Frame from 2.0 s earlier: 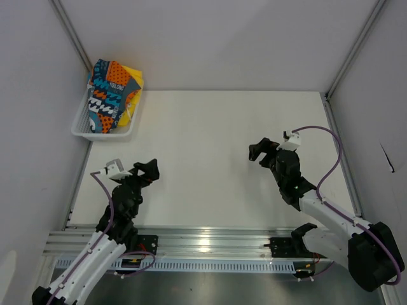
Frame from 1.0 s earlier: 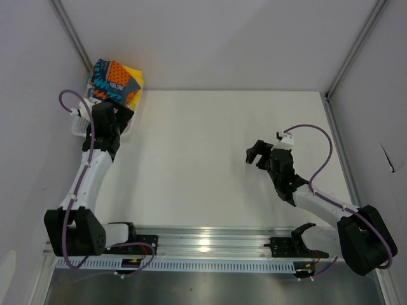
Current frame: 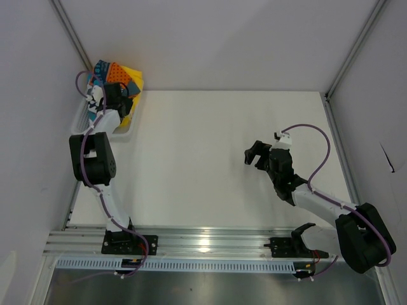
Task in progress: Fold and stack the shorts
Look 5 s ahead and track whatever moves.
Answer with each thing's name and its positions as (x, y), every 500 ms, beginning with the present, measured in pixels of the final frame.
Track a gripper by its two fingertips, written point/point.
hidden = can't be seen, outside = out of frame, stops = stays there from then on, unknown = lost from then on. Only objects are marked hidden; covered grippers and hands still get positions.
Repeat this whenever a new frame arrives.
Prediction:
patterned blue and orange shorts: (111, 93) (120, 97) (144, 114) (191, 148) (202, 152) (203, 146) (206, 134) (221, 115) (239, 108) (218, 138) (204, 161)
robot's left gripper: (129, 104)/(130, 104) (111, 88)/(111, 88) (133, 55)/(133, 55) (197, 115)/(197, 115) (169, 134)/(187, 125) (160, 157)/(179, 149) (157, 160)/(176, 153) (152, 160)/(171, 154) (151, 160)/(171, 154) (160, 157)/(178, 154) (175, 165)/(193, 167)
robot's right gripper: (246, 151)/(265, 155) (245, 151)/(264, 155) (245, 151)/(264, 155) (252, 149)/(271, 153) (230, 156)/(248, 154) (230, 152)/(246, 156) (229, 150)/(230, 150) (227, 63)/(227, 63) (315, 37)/(315, 37) (193, 82)/(193, 82) (196, 90)/(196, 90)

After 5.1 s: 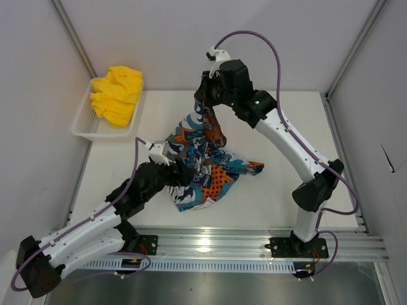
patterned blue and orange shorts: (205, 161) (204, 161) (205, 161) (206, 161) (211, 159) (213, 160) (194, 164) (170, 167) (164, 167) stops
robot's left gripper: (177, 167)/(195, 169) (188, 167)/(202, 170) (196, 162)/(205, 164) (195, 164)/(201, 165) (198, 164)/(198, 164) (183, 154)/(183, 154) (153, 133)/(153, 133) (142, 128)/(142, 128) (146, 126)/(146, 126) stops
robot's right gripper: (195, 95)/(195, 95) (199, 98)/(199, 98) (202, 95)/(202, 95) (206, 92)/(206, 92) (224, 86)/(224, 86) (247, 88)/(247, 88) (235, 114)/(236, 115) (234, 133)/(240, 136) (212, 170)/(223, 166) (208, 177)/(221, 166) (206, 180)/(218, 170)

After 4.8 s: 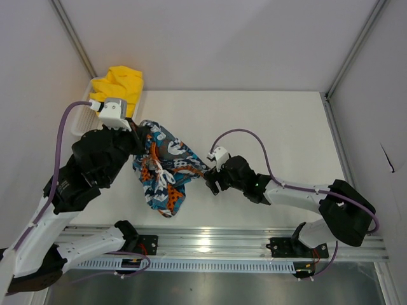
patterned blue and orange shorts: (165, 166) (164, 166) (164, 166) (163, 166) (163, 166) (170, 158) (182, 142) (192, 129) (172, 156) (181, 151) (177, 153)
robot's left gripper: (147, 126)/(147, 126) (147, 126)/(147, 126) (147, 126)/(147, 126) (147, 126)/(147, 126) (147, 126)/(147, 126) (142, 120)/(142, 120) (135, 90)/(135, 90) (143, 83)/(143, 83) (75, 112)/(75, 112) (136, 69)/(136, 69) (82, 126)/(82, 126)
robot's right gripper: (207, 182)/(219, 171) (204, 181)/(216, 171) (204, 180)/(215, 172) (203, 178)/(211, 172) (208, 172)/(208, 172) (214, 166)/(214, 166) (251, 141)/(251, 141) (264, 123)/(264, 123) (274, 141)/(274, 141) (261, 112)/(261, 112) (276, 135)/(276, 135)

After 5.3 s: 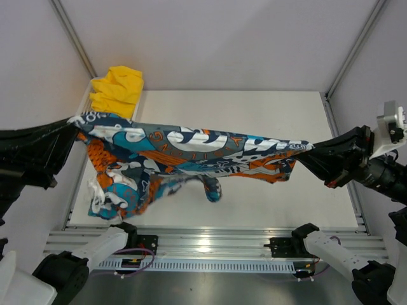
patterned blue and orange shorts: (169, 159) (199, 165) (216, 154) (218, 145) stops
robot's left gripper: (81, 113)/(81, 113) (162, 75)/(162, 75) (186, 92)/(186, 92) (189, 86)/(201, 83) (164, 79)/(183, 74) (156, 114)/(174, 107) (156, 116)/(174, 109) (158, 116)/(175, 109) (163, 127)/(178, 121) (174, 133)/(178, 131) (166, 128)/(166, 128)
robot's right gripper: (288, 146)/(288, 146) (267, 122)/(267, 122) (272, 130)/(272, 130) (277, 106)/(287, 114) (282, 107)/(294, 113) (276, 121)/(287, 125) (280, 123)/(281, 123) (287, 108)/(301, 111) (275, 109)/(288, 112) (237, 139)/(247, 138) (209, 177)/(218, 174)

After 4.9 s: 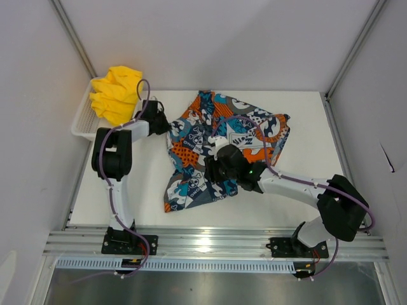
robot's left gripper: (170, 129)/(170, 129) (161, 126)/(161, 126) stops
robot's right gripper: (206, 175)/(215, 171) (221, 180)/(229, 177) (235, 175)/(245, 173) (197, 191)/(206, 185) (186, 212)/(194, 204) (183, 215)/(187, 211) (190, 226)/(190, 226) (185, 225)/(195, 215) (181, 217)/(190, 208) (182, 212)/(183, 211) (191, 214)/(191, 214)

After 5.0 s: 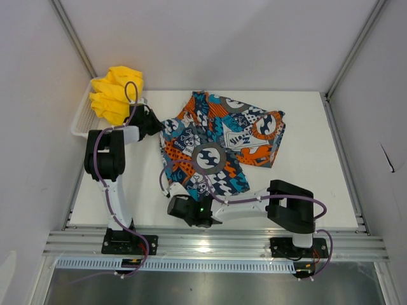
robot's left gripper: (164, 127)/(164, 127) (165, 128)/(165, 128) (165, 127)/(165, 127) (165, 128)/(165, 128) (165, 128)/(165, 128) (165, 127)/(165, 127) (165, 127)/(165, 127) (165, 133)/(165, 133) (152, 136)/(152, 136) (150, 134)/(150, 134) (146, 118)/(146, 118)
robot's right gripper: (190, 214)/(190, 214) (194, 218)/(195, 217) (189, 218)/(189, 218) (180, 224)/(180, 224) (173, 235)/(177, 227) (170, 227)/(178, 216) (175, 221)/(176, 221) (204, 221)/(204, 221) (197, 237)/(197, 237) (226, 174)/(226, 174) (252, 136)/(252, 136)

